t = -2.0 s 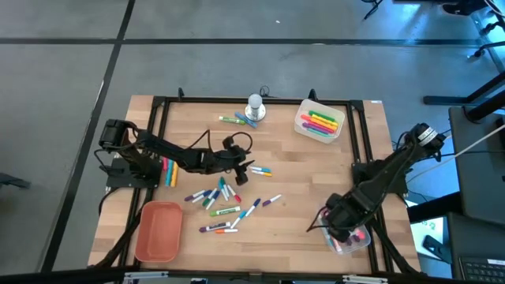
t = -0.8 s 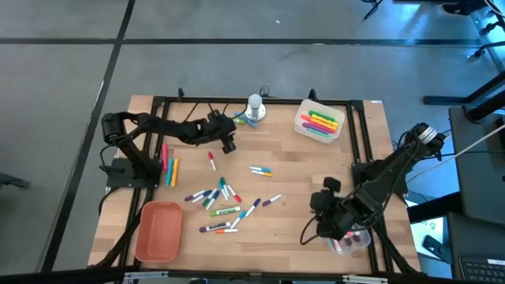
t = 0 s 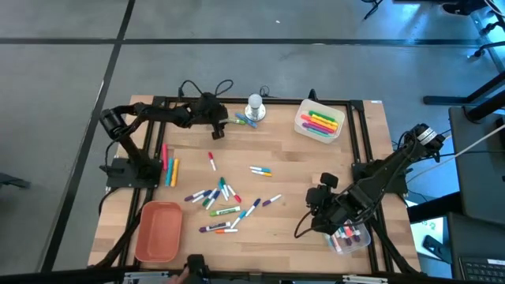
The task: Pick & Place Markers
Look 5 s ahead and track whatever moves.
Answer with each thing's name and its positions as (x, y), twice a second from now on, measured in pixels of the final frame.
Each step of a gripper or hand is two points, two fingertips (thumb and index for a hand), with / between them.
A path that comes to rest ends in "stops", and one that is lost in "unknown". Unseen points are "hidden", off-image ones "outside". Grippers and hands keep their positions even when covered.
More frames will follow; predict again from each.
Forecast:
large green-capped marker: (232, 120) (232, 120) (235, 126) (239, 147) (255, 148) (264, 148) (265, 149) (267, 151) (267, 159) (266, 163) hidden
robot's left gripper: (226, 114)/(228, 123) (226, 121)/(228, 128) (230, 130)/(230, 133) (235, 146)/(236, 149) (252, 154)/(253, 157) (259, 151)/(261, 154) (261, 154)/(262, 157) (263, 155)/(263, 158) (264, 164)/(264, 168) (264, 167)/(263, 172) (261, 169)/(260, 176)
robot's right gripper: (308, 206)/(310, 196) (309, 208)/(311, 198) (308, 208)/(310, 199) (300, 199)/(304, 191) (282, 175)/(288, 169) (277, 160)/(279, 154) (268, 158)/(271, 148) (268, 156)/(272, 146) (263, 167)/(263, 159) (259, 164)/(260, 161) (270, 167)/(272, 164)

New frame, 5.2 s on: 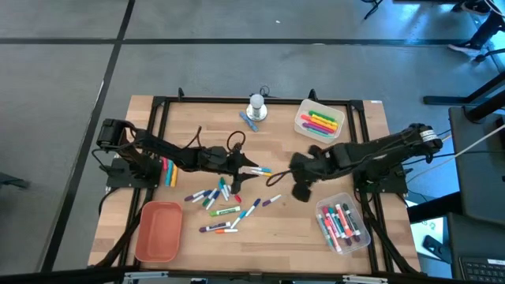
human hand: outside outside outside outside outside (207, 281)/(230, 276) (199, 275)/(225, 271) outside outside outside outside
robot's left gripper: (258, 166)/(259, 175) (253, 159)/(254, 166) (247, 139)/(249, 146) (234, 108)/(238, 114) (245, 116)/(247, 122) (256, 129)/(255, 137) (251, 126)/(250, 134) (242, 128)/(243, 137) (221, 117)/(227, 123) (209, 118)/(216, 123) (213, 125)/(215, 127)
robot's right gripper: (294, 176)/(296, 173) (338, 222)/(340, 219) (331, 228)/(339, 217) (315, 217)/(322, 204) (307, 180)/(313, 166) (302, 175)/(308, 161) stops

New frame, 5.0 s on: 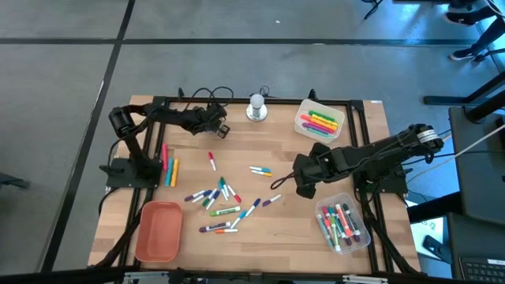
blue highlighter: hidden (240, 140) (284, 132) (313, 125) stops
large green-capped marker: (225, 211) (225, 211) (225, 211) (225, 211) (225, 211) (225, 211) (225, 211) (225, 211) (227, 209) (233, 206) (239, 203)
robot's left gripper: (213, 125)/(215, 127) (239, 141)/(240, 143) (282, 130)/(283, 133) (316, 122)/(316, 125) (313, 116)/(315, 124) (280, 128)/(281, 135) (239, 184)/(239, 189) (230, 210)/(228, 216) (222, 209)/(222, 218) (231, 208)/(231, 211) (237, 198)/(237, 201)
robot's right gripper: (300, 177)/(306, 163) (303, 175)/(310, 161) (310, 154)/(321, 142) (311, 158)/(322, 145) (312, 157)/(323, 145) (314, 156)/(325, 144) (307, 151)/(318, 140) (291, 161)/(300, 149) (277, 184)/(282, 171) (269, 201)/(272, 191) (256, 199)/(259, 188)

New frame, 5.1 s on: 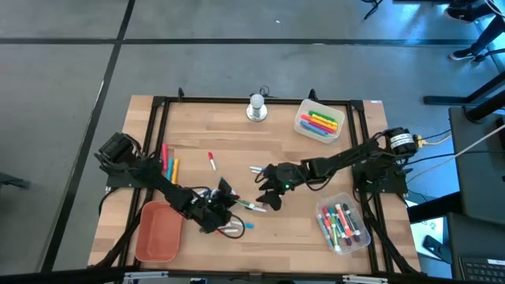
large green-capped marker: (241, 202) (245, 200) (247, 201) (270, 196) (293, 206) (315, 217) (328, 224) (326, 226) hidden (328, 233) (328, 233)
large purple-capped marker: (215, 226) (215, 226) (215, 226) (215, 226) (215, 226) (215, 226) (215, 226) (215, 226) (215, 226) (223, 211) (241, 207)
robot's left gripper: (239, 198)/(238, 200) (247, 198)/(246, 200) (249, 199)/(248, 201) (249, 192)/(248, 199) (249, 191)/(247, 200) (247, 192)/(246, 202) (240, 210)/(239, 220) (213, 225)/(212, 235) (210, 223)/(209, 230) (219, 210)/(219, 214) (239, 200)/(237, 202)
robot's right gripper: (256, 200)/(259, 190) (249, 210)/(250, 200) (253, 210)/(254, 207) (269, 201)/(270, 198) (328, 216)/(331, 214) (344, 234)/(348, 231) (344, 238)/(353, 230) (337, 231)/(345, 222) (321, 219)/(328, 209) (276, 213)/(281, 202) (255, 206)/(257, 197)

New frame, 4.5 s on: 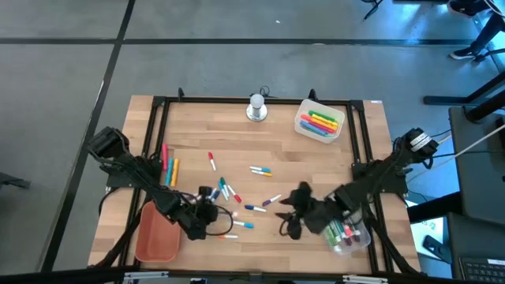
large purple-capped marker: (223, 211) (241, 207) (247, 209) (249, 207) hidden hidden hidden (337, 226) stops
robot's left gripper: (219, 210)/(219, 214) (239, 200)/(237, 202) (245, 201)/(243, 202) (246, 201)/(244, 204) (248, 187)/(248, 192) (248, 184)/(247, 190) (248, 183)/(248, 188) (257, 164)/(257, 169) (260, 168)/(260, 172) (259, 164)/(259, 168) (260, 159)/(260, 163)
robot's right gripper: (276, 213)/(281, 202) (255, 206)/(257, 197) (244, 218)/(244, 209) (249, 215)/(249, 212) (303, 205)/(305, 202) (342, 224)/(346, 222) (342, 223)/(348, 219) (308, 196)/(314, 191) (294, 194)/(298, 188) stops

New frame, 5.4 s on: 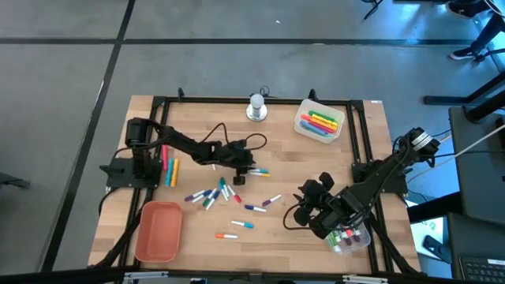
small teal-capped marker: (257, 170) (256, 175) (256, 175) (256, 175) (256, 174) (236, 182) (188, 204) (160, 216) (170, 222) stops
robot's left gripper: (255, 165)/(255, 169) (258, 168)/(258, 173) (257, 167)/(257, 173) (255, 170)/(255, 176) (254, 172)/(253, 175) (247, 170)/(247, 173) (187, 202)/(186, 204) (153, 213)/(152, 216) (154, 210)/(155, 216) (180, 165)/(183, 171) (170, 145)/(175, 148)
robot's right gripper: (294, 195)/(299, 189) (294, 195)/(299, 189) (294, 195)/(298, 189) (294, 196)/(298, 190) (294, 197)/(298, 190) (292, 193)/(297, 187) (289, 188)/(294, 183) (288, 190)/(293, 184) (287, 190)/(292, 184) (286, 187)/(291, 181) (295, 165)/(300, 160)

